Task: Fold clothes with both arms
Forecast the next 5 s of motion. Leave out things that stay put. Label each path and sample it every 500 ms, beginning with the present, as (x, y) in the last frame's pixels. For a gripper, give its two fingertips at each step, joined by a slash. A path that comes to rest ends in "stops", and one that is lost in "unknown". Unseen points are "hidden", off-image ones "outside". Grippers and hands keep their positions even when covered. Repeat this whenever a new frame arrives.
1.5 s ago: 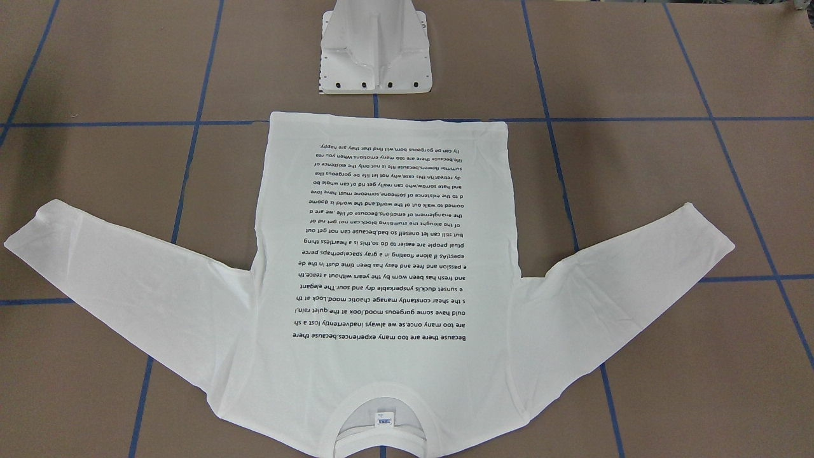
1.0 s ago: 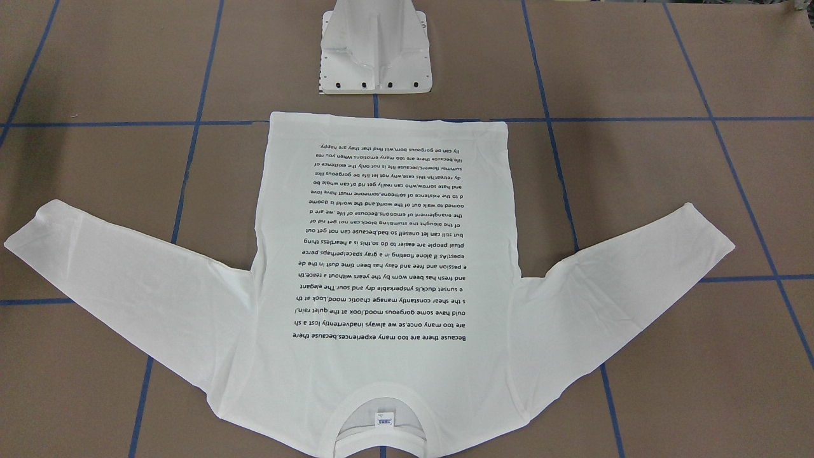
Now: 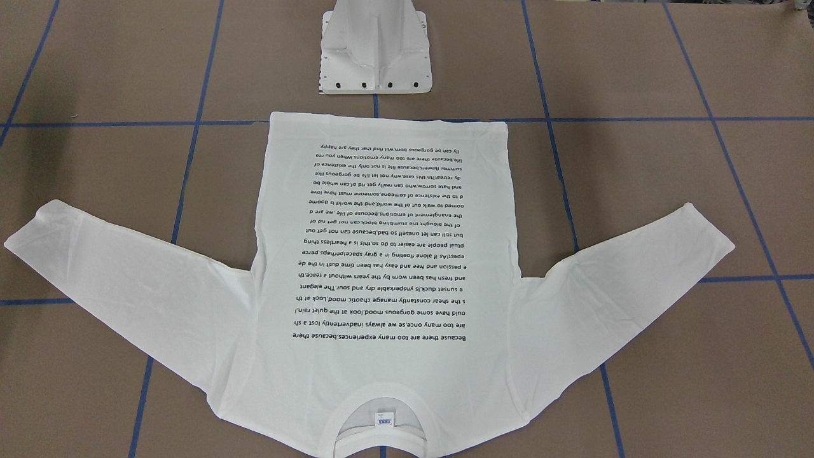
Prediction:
white long-sleeve shirt with black text: (379, 293) (379, 293) (379, 293) (379, 293) (379, 293) (379, 293) (379, 293) (379, 293) (384, 294) (392, 296) (401, 299)
robot's right gripper: outside outside (12, 235)/outside (26, 235)/outside (31, 241)/outside (27, 243)/outside (23, 243)/(3, 243) (17, 243)/(11, 243) (24, 240)/(23, 240) (84, 239)/(83, 239) (240, 271)/(239, 270)

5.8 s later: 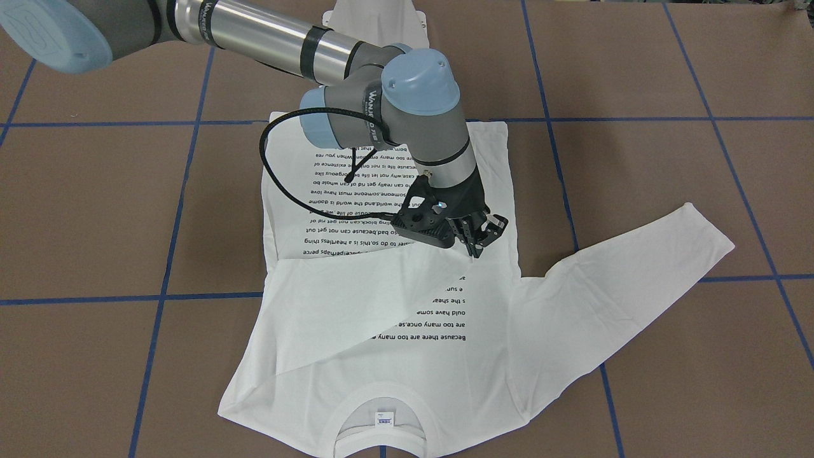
robot's left gripper: outside outside outside outside outside outside/(800, 148) (809, 194)/(767, 183) (791, 211)/(752, 201) (761, 236)/(726, 228) (747, 242)/(714, 237) (744, 243)/(715, 239)
robot's right gripper: (476, 254)/(475, 254) (496, 263)/(495, 262) (511, 265)/(510, 264) (515, 268)/(514, 268) (530, 273)/(509, 269) (528, 271)/(483, 261) (395, 267)/(361, 251) (272, 254)/(242, 239) (244, 259)/(214, 242) stops

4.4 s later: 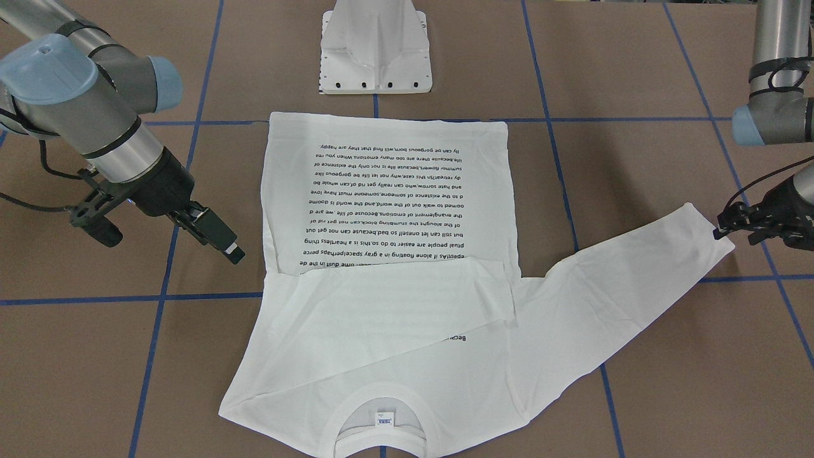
white long-sleeve shirt with black text: (421, 296) (421, 296) (420, 296) (420, 296) (419, 296) (412, 296) (401, 296) (391, 295) (387, 293) stops
robot's left gripper: (749, 242)/(715, 236) (745, 243)/(714, 239) (741, 244)/(715, 241) (736, 246)/(714, 243) (716, 246)/(715, 246) (676, 246)/(675, 245) (543, 263)/(542, 262) (390, 271)/(389, 270) (307, 264)/(306, 264) (283, 255)/(282, 255) (268, 254)/(267, 254)
robot's right gripper: (240, 259)/(211, 242) (240, 260)/(210, 243) (239, 260)/(210, 243) (239, 260)/(210, 243) (237, 260)/(209, 243) (230, 259)/(202, 242) (195, 253)/(167, 236) (176, 251)/(147, 235) (147, 247)/(117, 232) (113, 244)/(82, 231) (107, 245)/(76, 231)

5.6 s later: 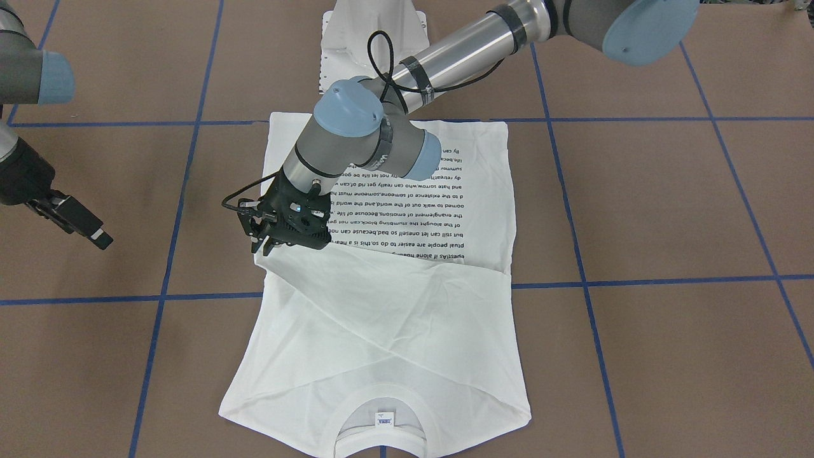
robot's left gripper: (260, 253)/(255, 252) (269, 249)/(231, 240) (320, 225)/(287, 216) (423, 199)/(393, 186) (472, 184)/(444, 171) (477, 184)/(448, 171) (476, 182)/(447, 168) (476, 182)/(447, 168) (477, 182)/(448, 168) (479, 183)/(449, 169) (494, 178)/(466, 166)
robot's right gripper: (108, 245)/(77, 231) (113, 244)/(82, 230) (197, 214)/(168, 201) (265, 156)/(238, 140) (280, 128)/(255, 112) (283, 119)/(259, 103) (287, 119)/(264, 102) (291, 121)/(268, 105) (289, 124)/(270, 110) (279, 120)/(278, 119) (279, 114)/(279, 113)

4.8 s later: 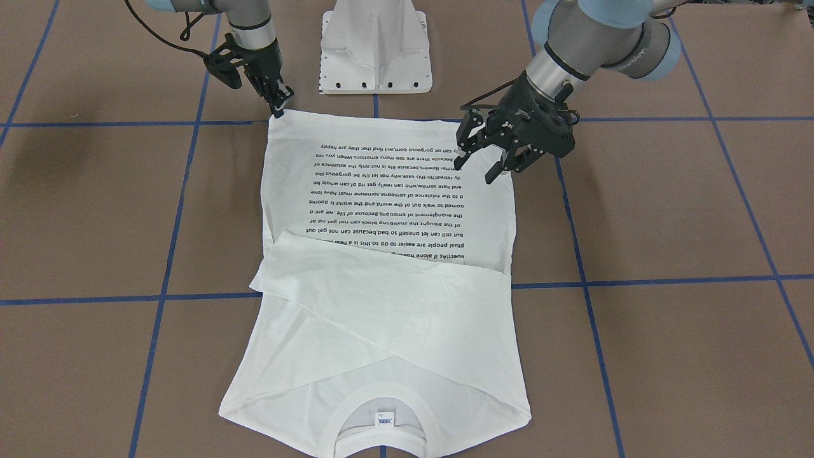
white long-sleeve shirt with black text: (383, 291) (383, 291) (383, 291) (383, 290) (383, 290) (383, 290) (383, 290) (383, 290) (383, 290) (382, 280) (380, 258)
robot's left gripper: (485, 182)/(456, 169) (517, 164)/(490, 158) (519, 132)/(495, 131) (509, 122)/(487, 124) (512, 122)/(491, 126) (511, 124)/(491, 127) (510, 125)/(491, 128) (507, 126)/(495, 128) (502, 126)/(502, 126) (497, 116)/(497, 116) (474, 75)/(474, 75)
robot's right gripper: (279, 117)/(278, 116) (280, 111)/(280, 110) (281, 109)/(280, 109) (282, 108)/(281, 108) (282, 107)/(281, 107) (282, 107)/(281, 107) (282, 106)/(282, 106) (282, 106)/(282, 105) (283, 105)/(282, 105) (280, 103)/(279, 103) (260, 91)/(260, 90)

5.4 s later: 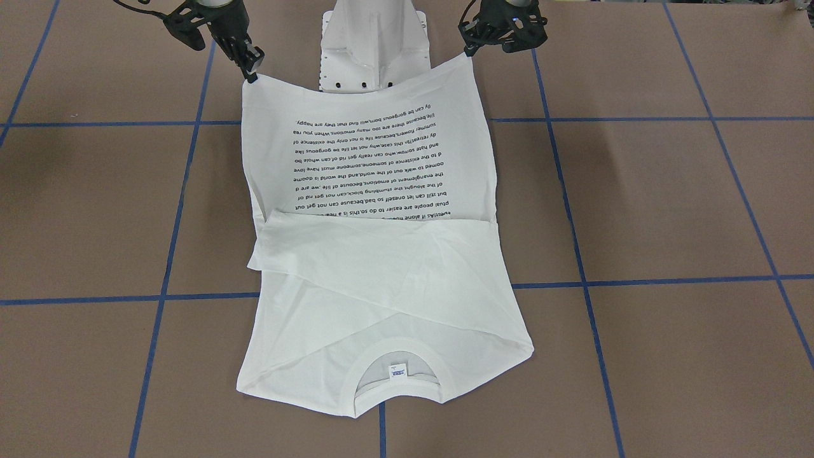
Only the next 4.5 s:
white long-sleeve shirt with black text: (379, 243) (379, 249) (379, 256) (382, 272) (384, 289) (387, 304) (388, 311) (399, 317) (410, 322) (416, 324)
robot's left gripper: (466, 55)/(466, 55) (471, 59)/(471, 59) (485, 122)/(485, 122) (521, 199)/(521, 199) (533, 261)/(533, 261) (532, 311)/(532, 311) (537, 328)/(537, 328) (539, 329)/(538, 329) (555, 334)/(555, 334) (597, 341)/(587, 342)
robot's right gripper: (253, 82)/(252, 81) (252, 86)/(252, 86) (248, 148)/(247, 148) (233, 233)/(232, 233) (238, 299)/(237, 298) (242, 342)/(241, 341) (243, 356)/(242, 355) (252, 364)/(250, 362) (254, 377)/(242, 364) (259, 335)/(241, 317)

